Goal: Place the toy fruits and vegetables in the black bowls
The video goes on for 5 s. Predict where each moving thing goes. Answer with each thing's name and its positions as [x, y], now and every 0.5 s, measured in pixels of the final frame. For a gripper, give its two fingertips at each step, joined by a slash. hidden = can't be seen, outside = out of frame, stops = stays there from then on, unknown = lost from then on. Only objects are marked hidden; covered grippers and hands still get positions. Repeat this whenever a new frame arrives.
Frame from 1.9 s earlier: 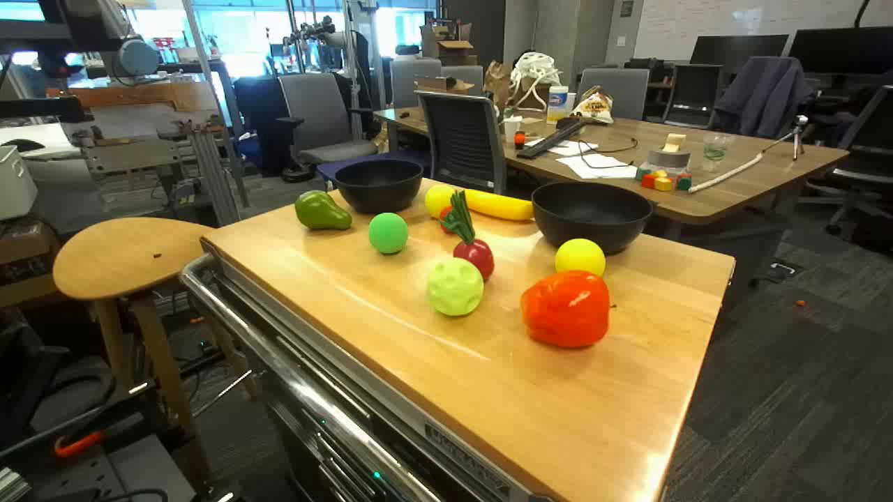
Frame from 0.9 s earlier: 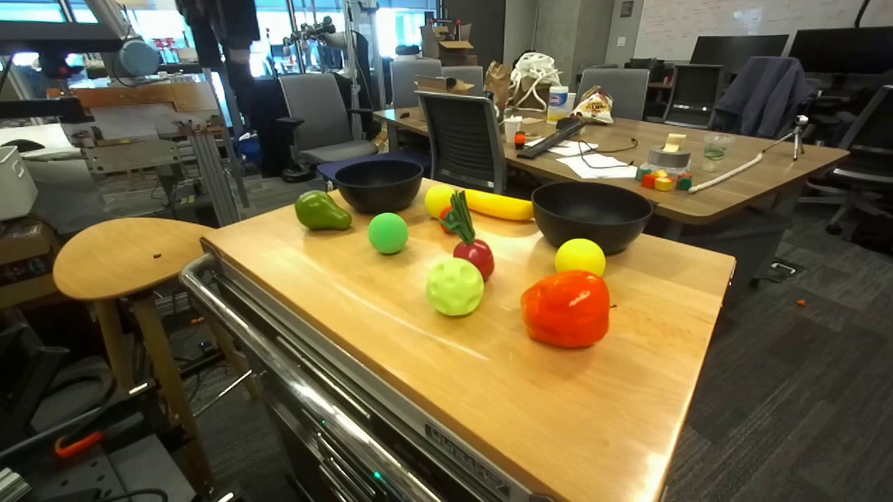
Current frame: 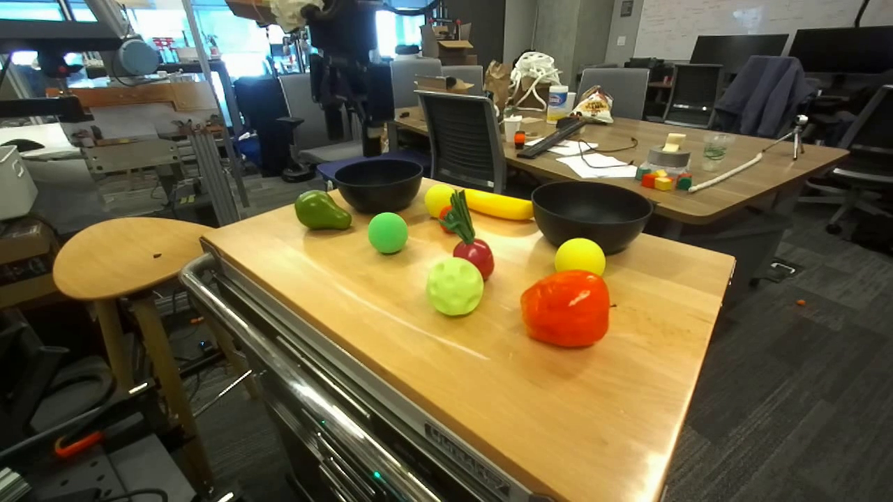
green ball: [388, 233] [388, 233] [388, 233] [392, 230] [356, 146] [364, 128] [373, 163] [374, 191] [380, 186] [387, 188] [393, 189]
gripper: [373, 157]/[338, 142] [389, 215]/[357, 196] [398, 236]/[368, 216] [396, 239]/[379, 227] [362, 149]/[342, 143] [370, 128]/[350, 127] [381, 153]/[354, 148] [395, 100]/[357, 79] [402, 113]/[366, 91] [432, 123]/[411, 102] [446, 125]/[426, 103]

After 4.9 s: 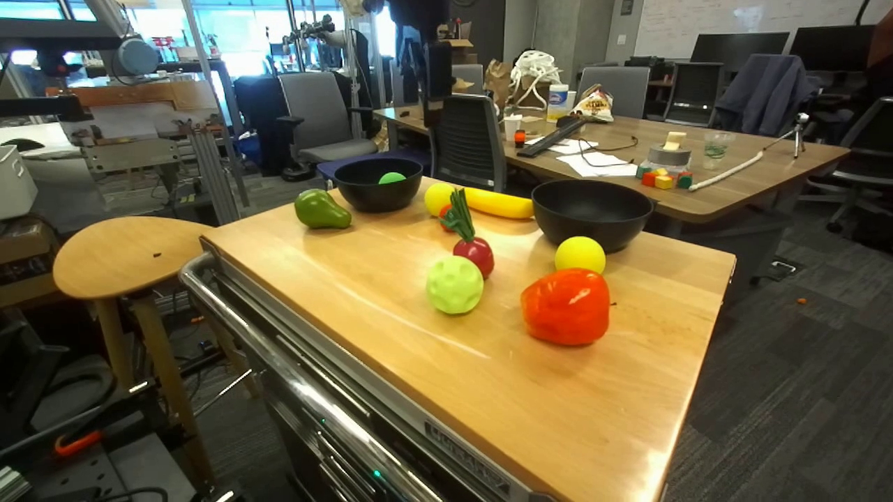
yellow toy banana: [491, 205] [491, 205] [491, 205] [491, 205] [488, 202] [478, 196] [442, 180] [406, 164] [391, 163] stops
yellow ball: [441, 201] [441, 201] [441, 201] [441, 201] [417, 209] [382, 219] [333, 229] [284, 238] [264, 239] [269, 234] [272, 232]
gripper: [433, 128]/[413, 107] [478, 132]/[462, 108] [490, 189]/[479, 167] [499, 210]/[490, 189] [507, 216]/[501, 204] [499, 196]/[495, 188] [464, 102]/[456, 95] [424, 131]/[415, 125] [410, 166]/[399, 161] [408, 159]/[383, 149] [367, 119]/[336, 110]

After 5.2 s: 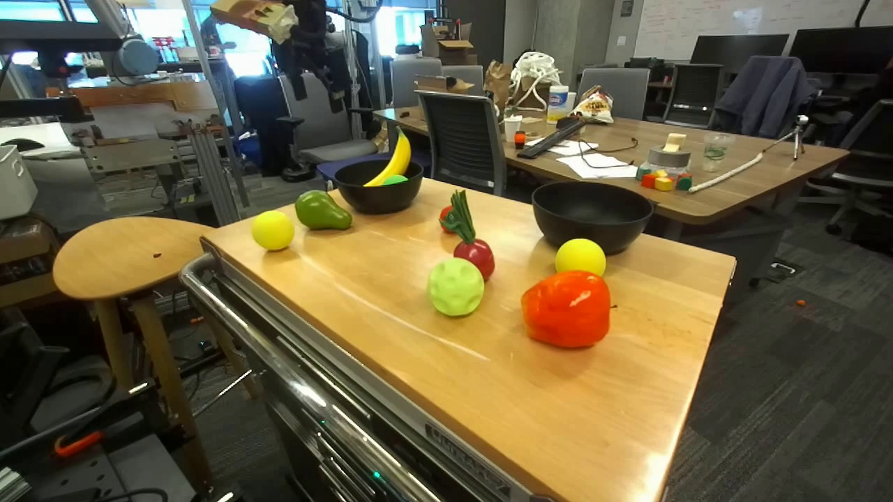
green toy avocado: [321, 212] [321, 212] [322, 212] [327, 212] [336, 213] [338, 211] [341, 207] [348, 181] [354, 154] [364, 148] [365, 175]
gripper: [338, 112]/[305, 101] [313, 150]/[276, 139] [316, 193]/[281, 184] [334, 222]/[303, 209] [339, 236]/[309, 221] [344, 225]/[314, 211] [349, 229]/[325, 218] [332, 229]/[306, 220] [323, 152]/[291, 157] [386, 162]/[355, 164] [378, 175]/[346, 174]

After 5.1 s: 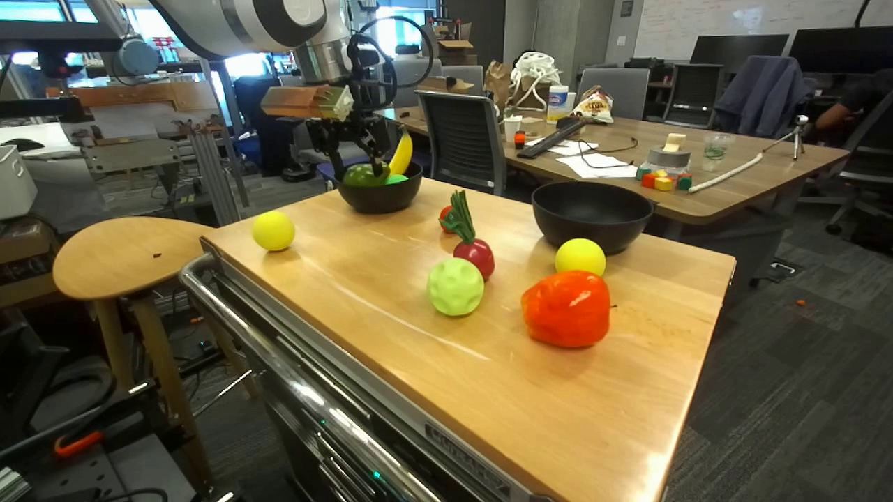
yellow ball: [274, 231] [274, 231] [274, 231] [274, 231] [274, 231] [275, 231] [322, 186] [438, 111] [532, 101] [549, 118] [566, 136]
gripper: [378, 175]/[343, 173] [365, 164]/[325, 162] [318, 157]/[274, 157] [309, 182]/[265, 180] [302, 221]/[258, 216] [292, 244]/[259, 240] [333, 201]/[307, 199] [459, 113]/[431, 114] [566, 114]/[534, 115] [581, 145]/[551, 144] [584, 152]/[554, 150]

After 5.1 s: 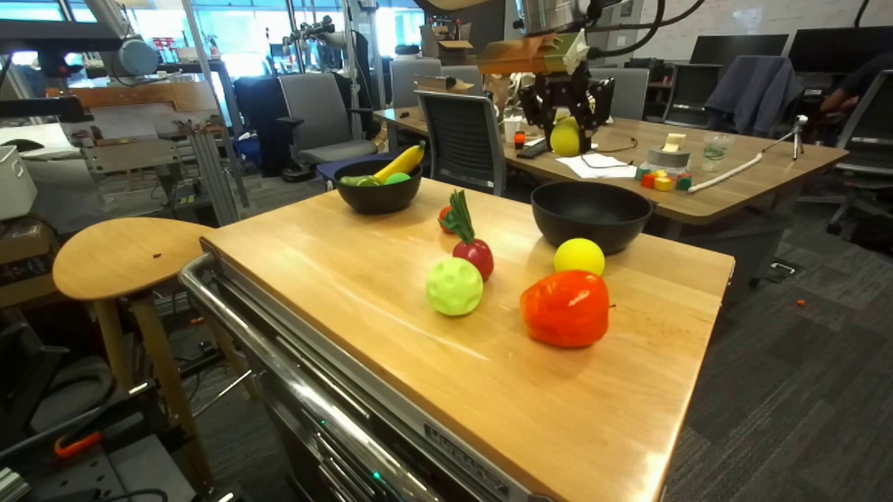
yellow ball: [568, 138] [584, 176] [599, 214] [598, 214] [598, 213] [599, 213] [598, 216] [589, 223] [550, 222] [533, 220] [525, 218]
black bowl: [592, 216] [592, 216] [592, 216] [592, 216] [592, 216] [592, 216] [591, 217] [583, 218] [560, 211] [544, 210] [540, 208]
gripper: [586, 152]/[556, 151] [585, 170]/[554, 167] [596, 167]/[547, 162] [589, 194]/[552, 186] [577, 196]/[543, 188] [577, 190]/[537, 180] [554, 205]/[536, 200] [543, 202]/[541, 202] [521, 198]/[519, 197] [507, 199]/[505, 198] [496, 170]/[473, 166]

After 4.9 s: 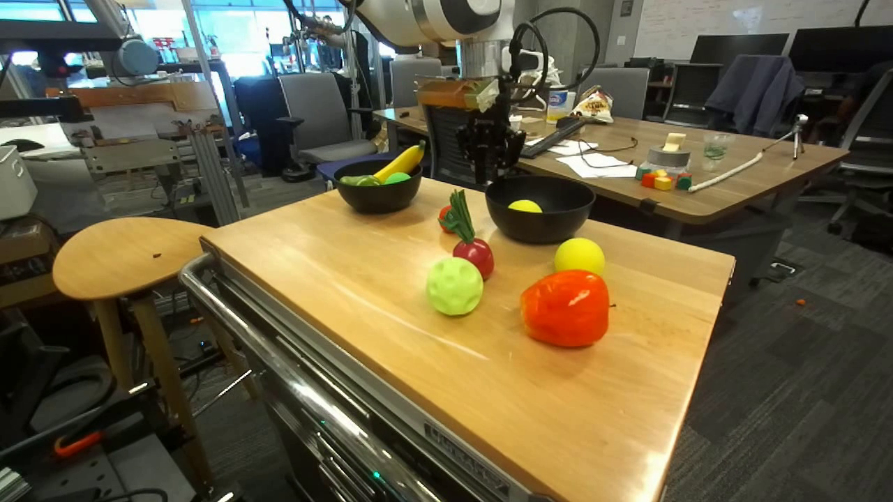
yellow ball: [525, 218] [526, 218] [526, 218] [526, 218] [526, 218] [526, 218] [526, 218] [526, 218] [525, 219] [521, 211] [547, 217]
red toy radish with green leaves: [469, 244] [469, 244] [469, 244] [469, 244] [469, 244] [483, 219] [508, 179] [532, 138] [539, 166] [561, 190] [559, 193]
gripper: [499, 189]/[483, 185] [519, 93]/[477, 93] [528, 90]/[480, 85] [485, 142]/[434, 133] [490, 182]/[432, 175] [470, 237]/[437, 230] [467, 235]/[464, 235] [525, 139]/[522, 139] [539, 165]/[536, 165] [542, 182]/[515, 180] [533, 152]/[477, 153]

